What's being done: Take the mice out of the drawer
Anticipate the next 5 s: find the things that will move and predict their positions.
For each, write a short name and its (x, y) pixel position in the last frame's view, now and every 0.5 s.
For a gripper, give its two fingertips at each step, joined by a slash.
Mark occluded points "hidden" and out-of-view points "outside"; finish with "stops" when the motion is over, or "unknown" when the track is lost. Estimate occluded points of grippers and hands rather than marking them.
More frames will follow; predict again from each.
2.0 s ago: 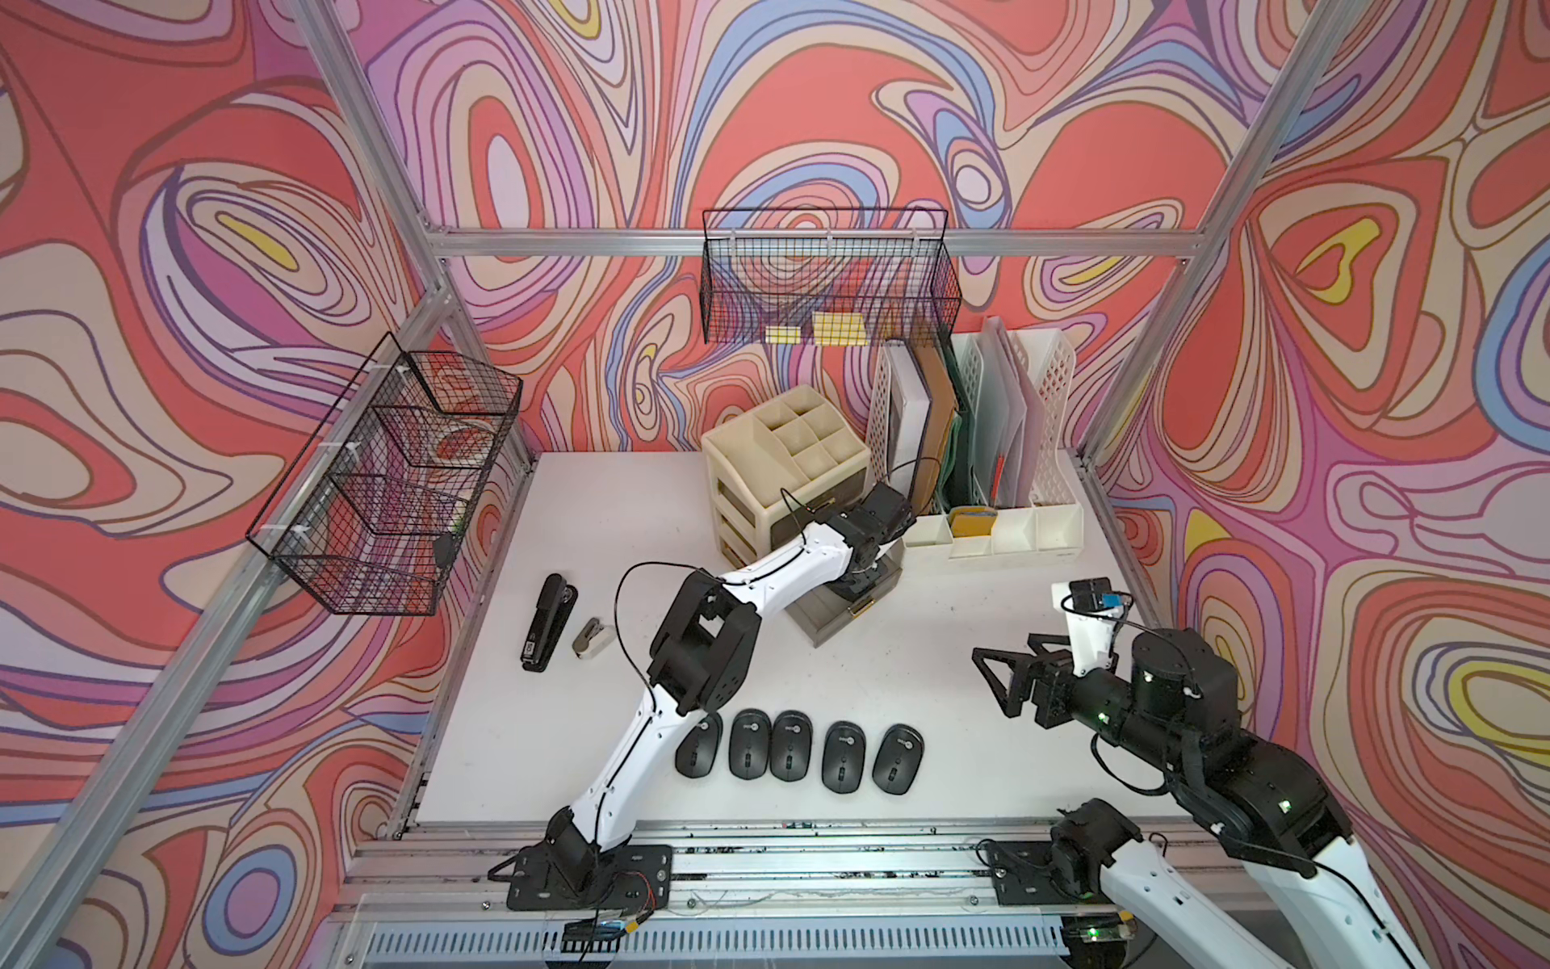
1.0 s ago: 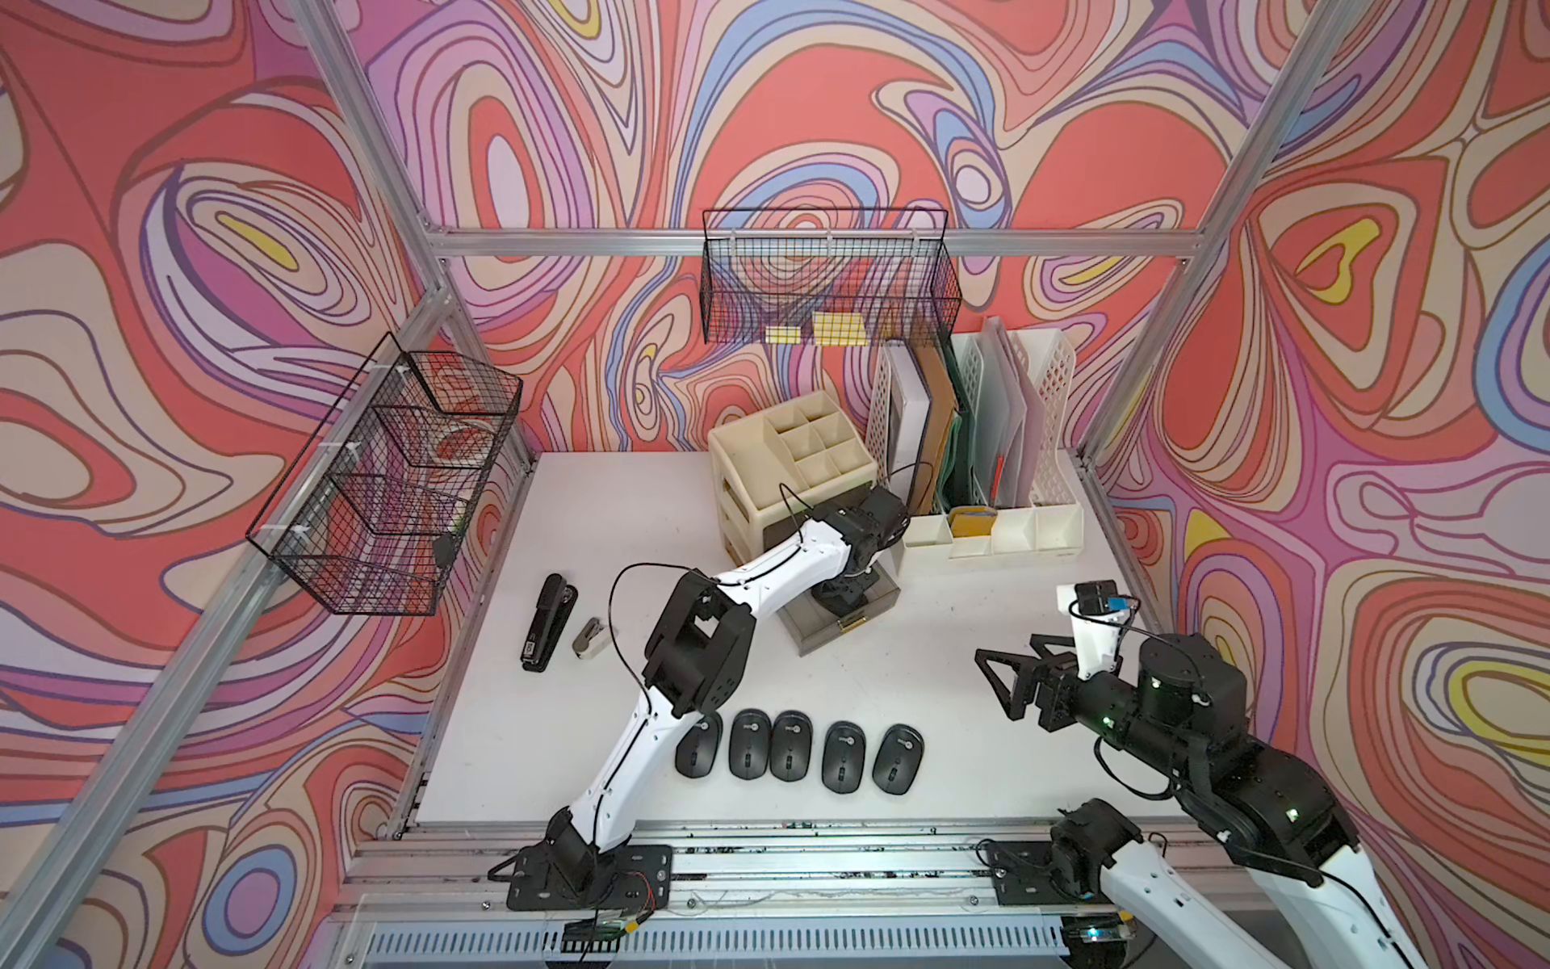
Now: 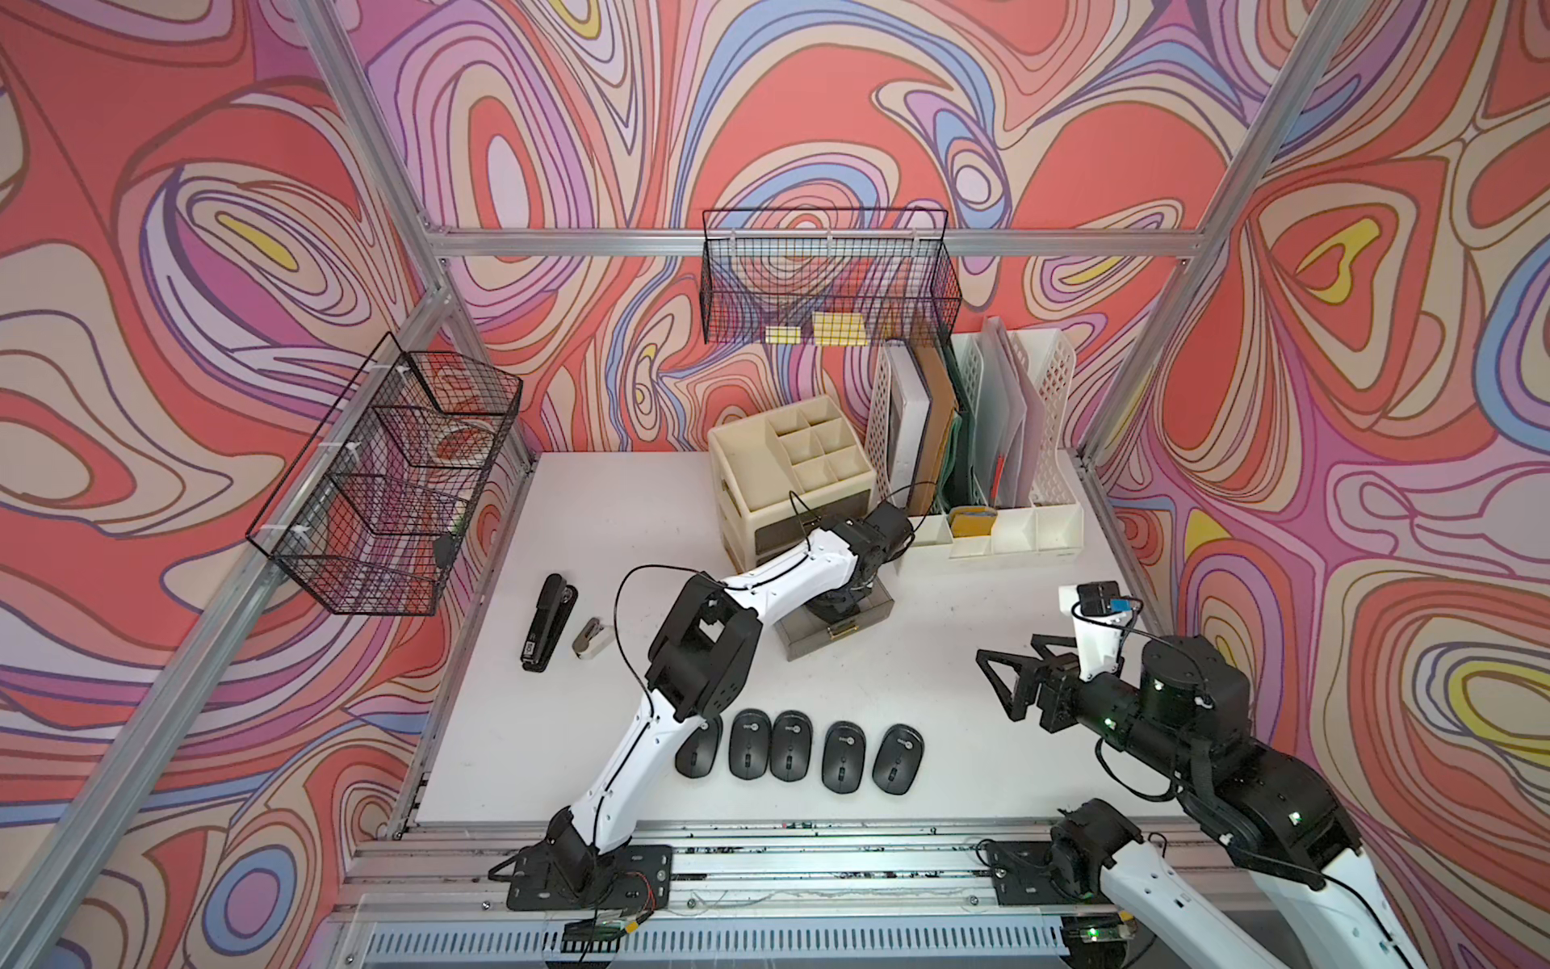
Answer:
robot's left gripper: (826, 581)/(827, 583) (833, 581)/(834, 583) (827, 581)/(828, 583) (820, 592)/(821, 594) (846, 576)/(851, 584) (833, 573)/(853, 598) (832, 588)/(853, 615) (836, 588)/(857, 610) (837, 568)/(863, 589) stops

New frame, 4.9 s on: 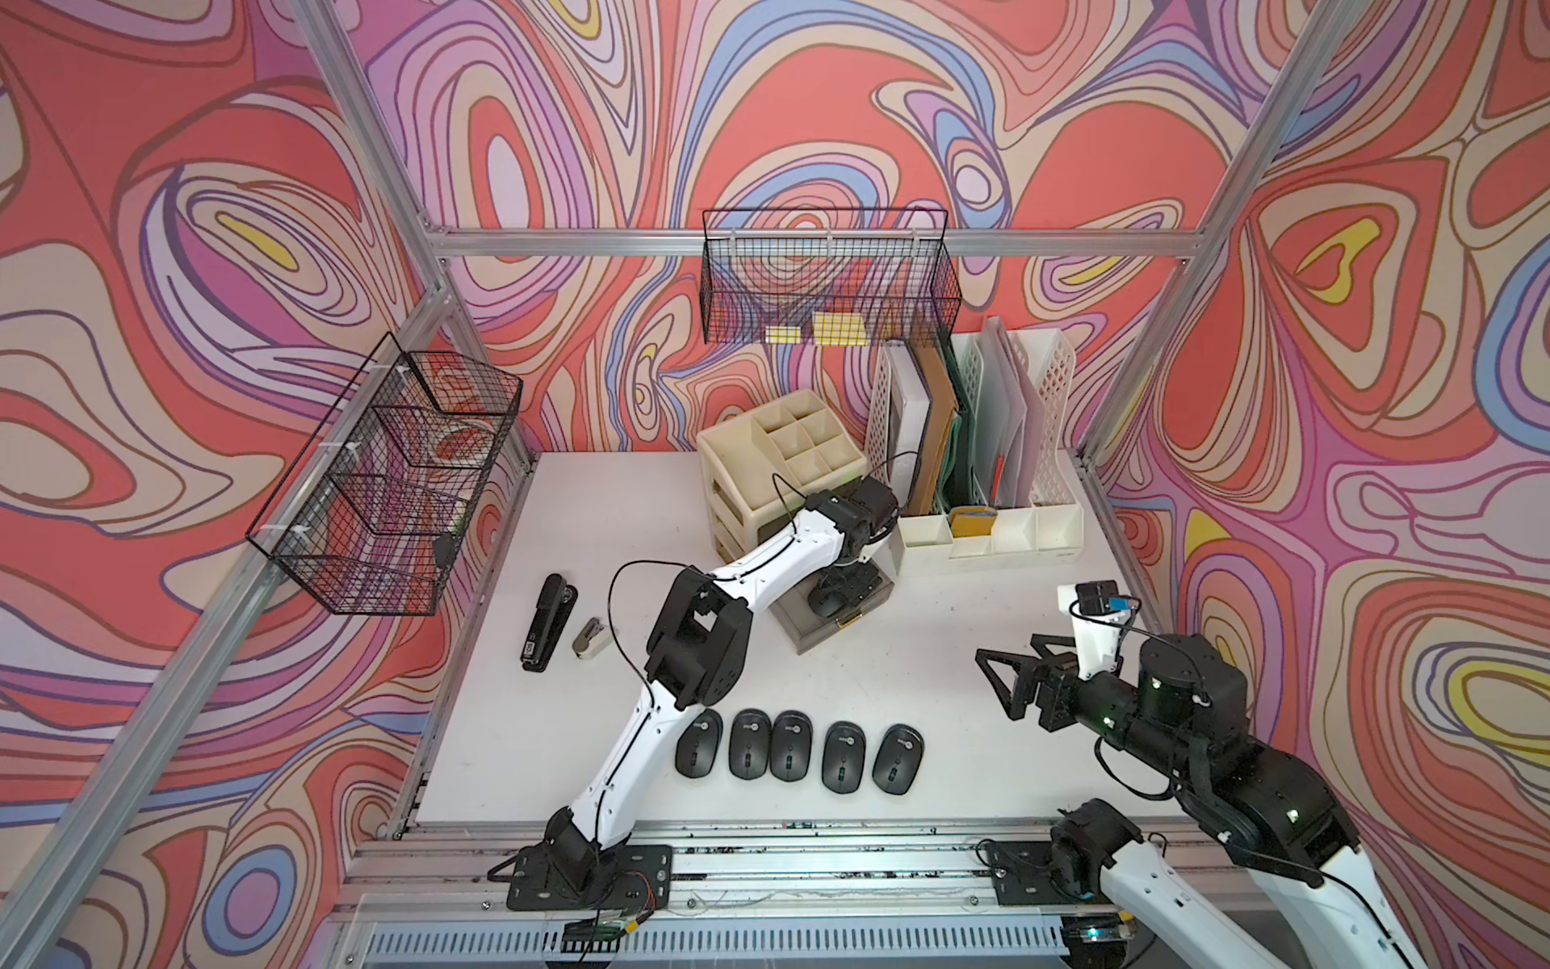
black computer mouse: (833, 594) (833, 594) (833, 591) (835, 587) (857, 588) (893, 648) (932, 717) (942, 737) (950, 754) stops
robot's left gripper: (826, 570)/(858, 598) (827, 573)/(855, 597) (830, 576)/(852, 594) (825, 571)/(850, 593) (844, 560)/(875, 580) (872, 626)/(910, 639) (917, 690)/(958, 700) (935, 728)/(976, 739) (941, 741)/(982, 752) stops
robot's right gripper: (978, 653)/(1032, 641) (978, 653)/(1032, 641) (978, 653)/(1032, 641) (978, 653)/(1032, 641) (976, 662)/(1028, 643) (1004, 711)/(1045, 672) (1028, 746)/(1069, 702) (1031, 752)/(1074, 709) (1038, 752)/(1081, 712) (1036, 749)/(1079, 711) (1037, 738)/(1082, 706)

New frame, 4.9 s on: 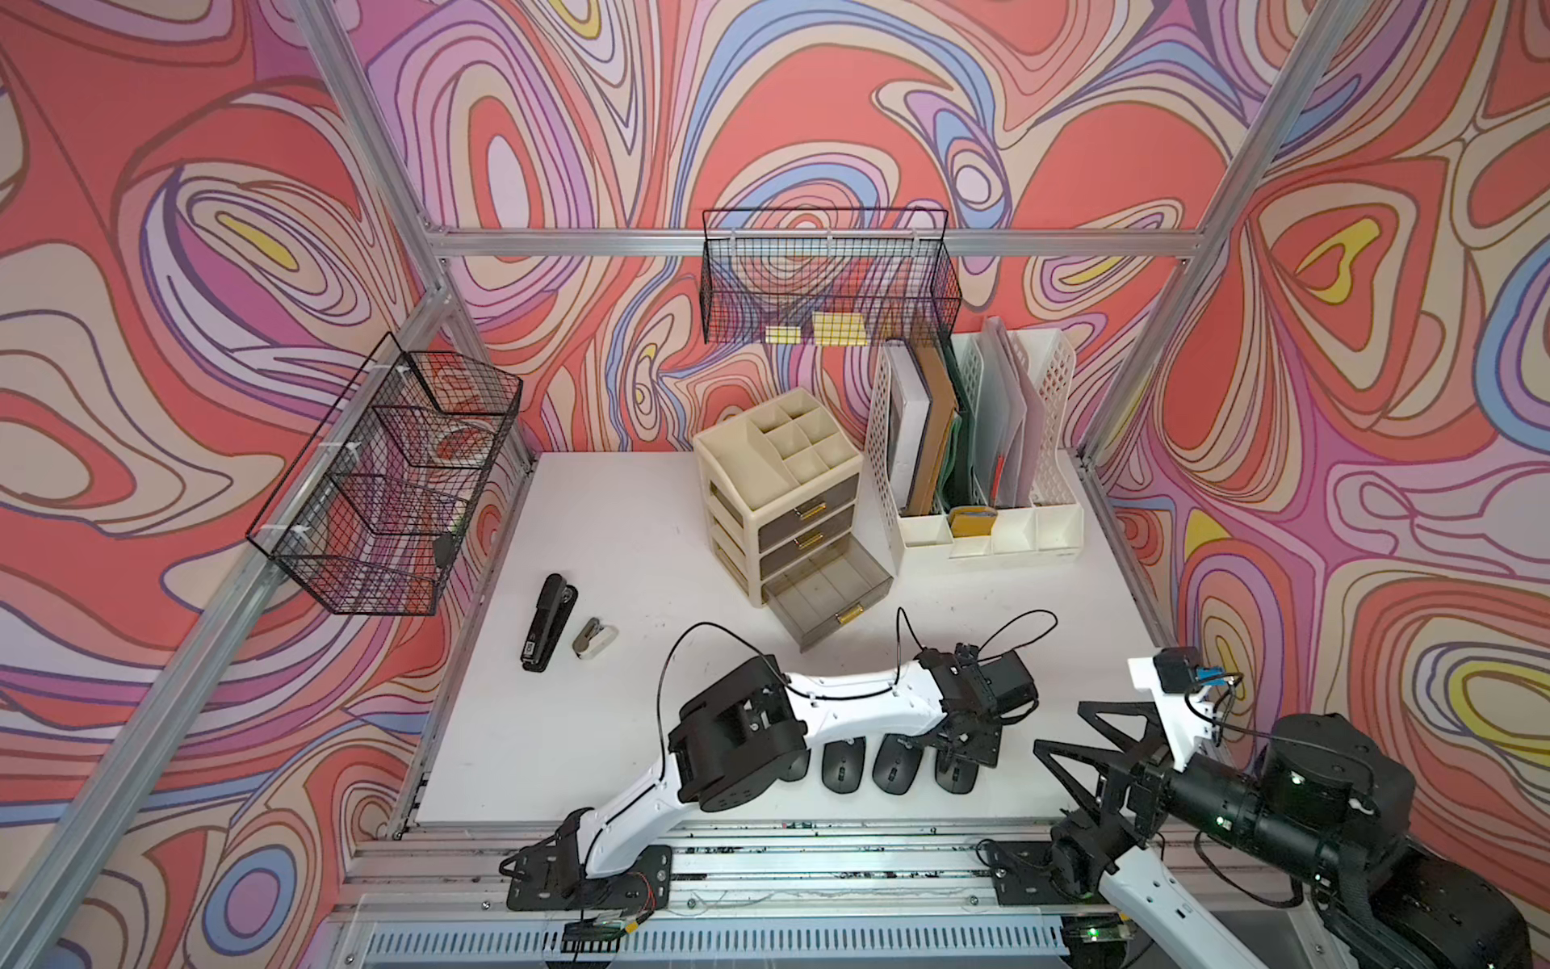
black computer mouse: (957, 761) (957, 756) (957, 756) (957, 756) (954, 756) (938, 759) (923, 760) (909, 759) stops
black computer mouse: (899, 758) (899, 758) (899, 758) (899, 758) (897, 758) (889, 757) (878, 757) (862, 762) stops
robot's left gripper: (935, 737)/(984, 750) (912, 664)/(979, 682) (819, 602)/(881, 628) (755, 603)/(810, 643) (741, 599)/(797, 638) (739, 598)/(795, 636) (736, 597)/(793, 634) (728, 592)/(786, 626) stops
robot's right gripper: (1036, 743)/(1079, 708) (1043, 674)/(1095, 679) (968, 664)/(1021, 690) (942, 696)/(991, 720) (945, 725)/(987, 744) (929, 734)/(966, 749) (900, 723)/(934, 736) (878, 713)/(916, 725) (893, 717)/(942, 724) (889, 762)/(941, 766) (879, 769)/(927, 775)

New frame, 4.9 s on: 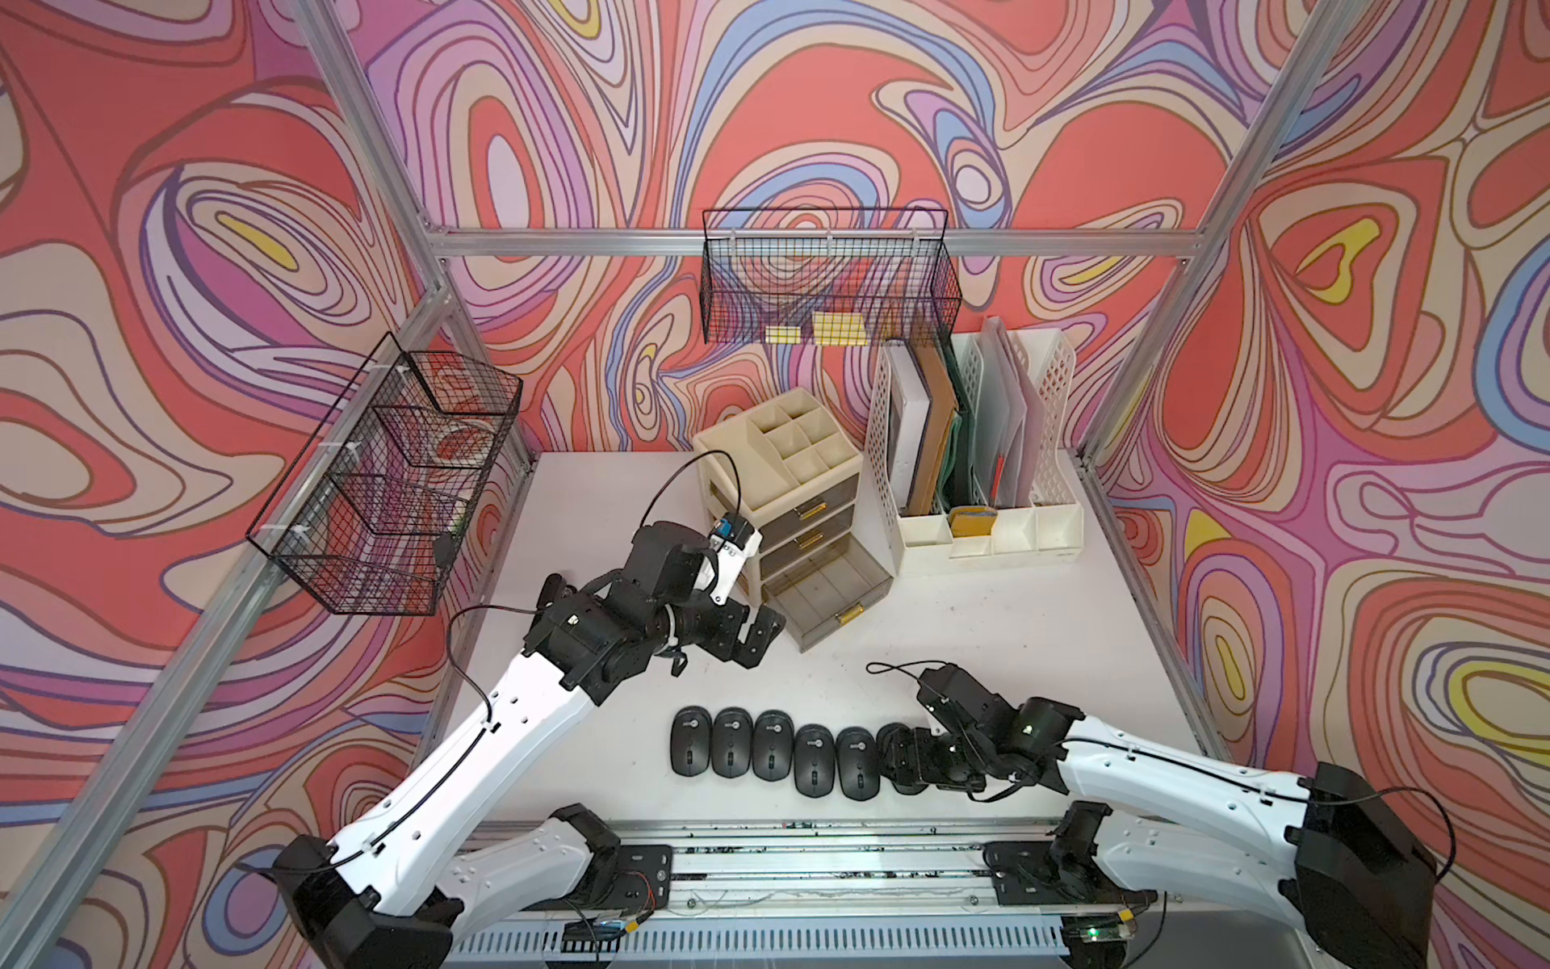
translucent gray drawer with yellow handle: (826, 591) (826, 591) (826, 591) (826, 591) (826, 591) (819, 583) (798, 562) (786, 552) stops
robot's left gripper: (725, 591)/(782, 623) (722, 590)/(780, 620) (712, 518)/(773, 536) (687, 459)/(745, 457) (680, 442)/(736, 440) (687, 449)/(739, 447) (691, 448)/(742, 447) (689, 450)/(741, 448) (684, 452)/(735, 450) (665, 442)/(722, 447) (646, 513)/(709, 520)
robot's right gripper: (880, 769)/(929, 774) (884, 770)/(934, 776) (866, 689)/(899, 698) (868, 644)/(869, 645) (865, 645)/(867, 646) (839, 615)/(840, 616) (817, 586)/(818, 587) (805, 578)/(807, 579) (803, 575)/(804, 576) (826, 573)/(840, 578) (853, 583)/(904, 574)

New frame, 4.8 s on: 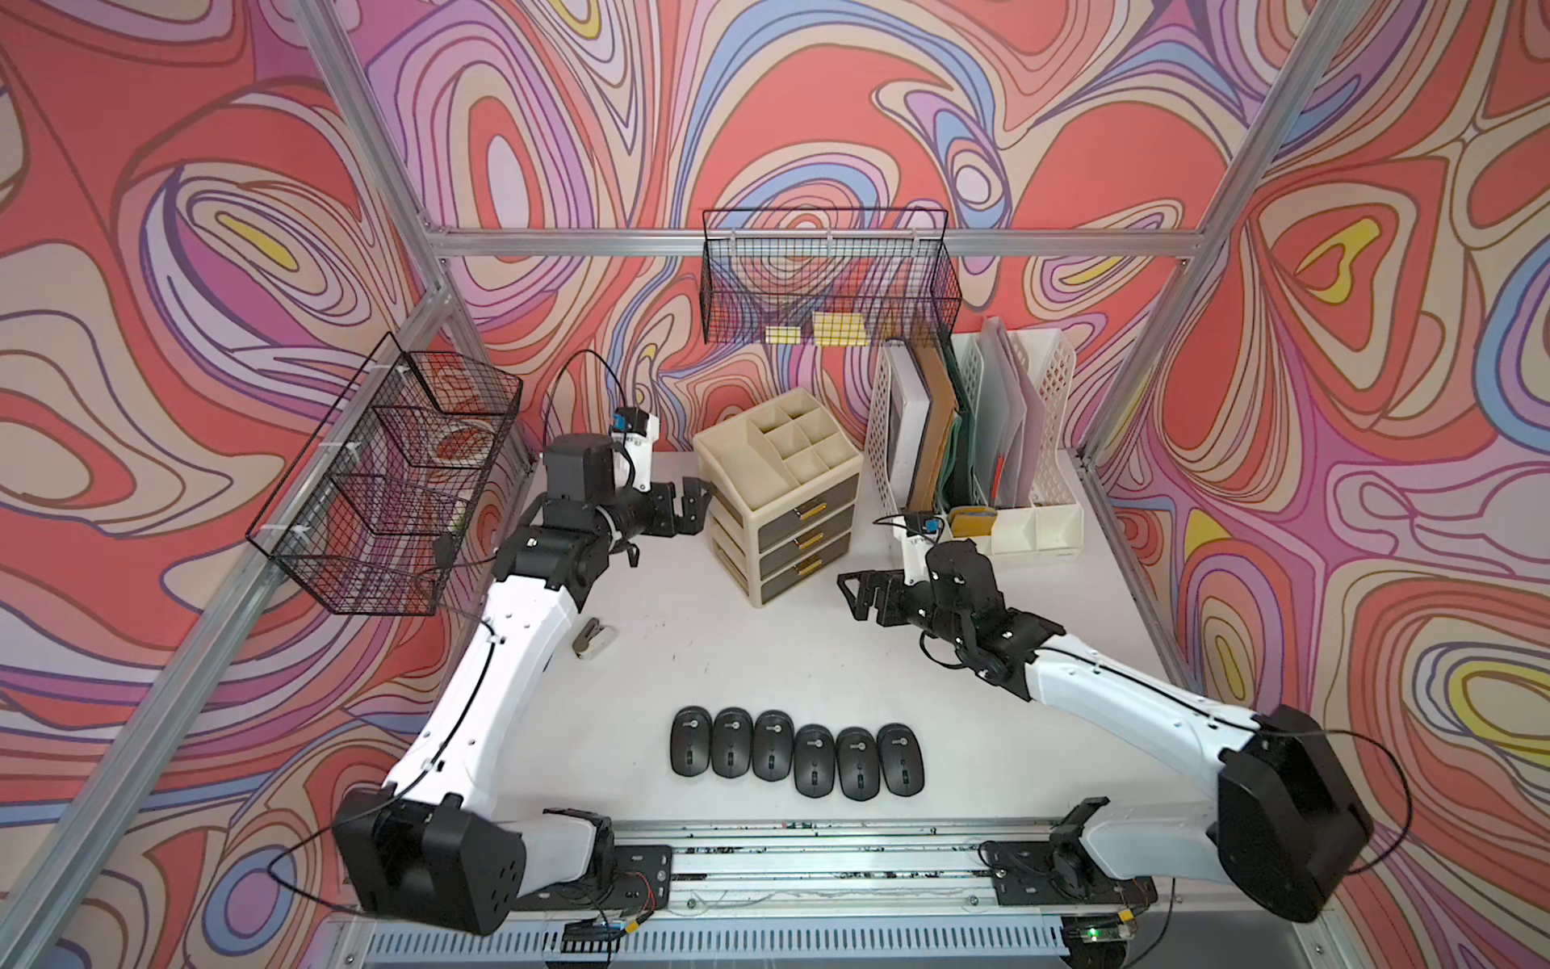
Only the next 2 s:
robot's left gripper: (652, 483)/(712, 487) (626, 567)/(690, 566) (617, 588)/(680, 584) (608, 594)/(671, 596) (602, 595)/(662, 599)
robot's right gripper: (838, 578)/(887, 576) (902, 590)/(963, 581) (985, 573)/(1049, 582) (977, 583)/(1037, 587) (971, 552)/(1026, 550)

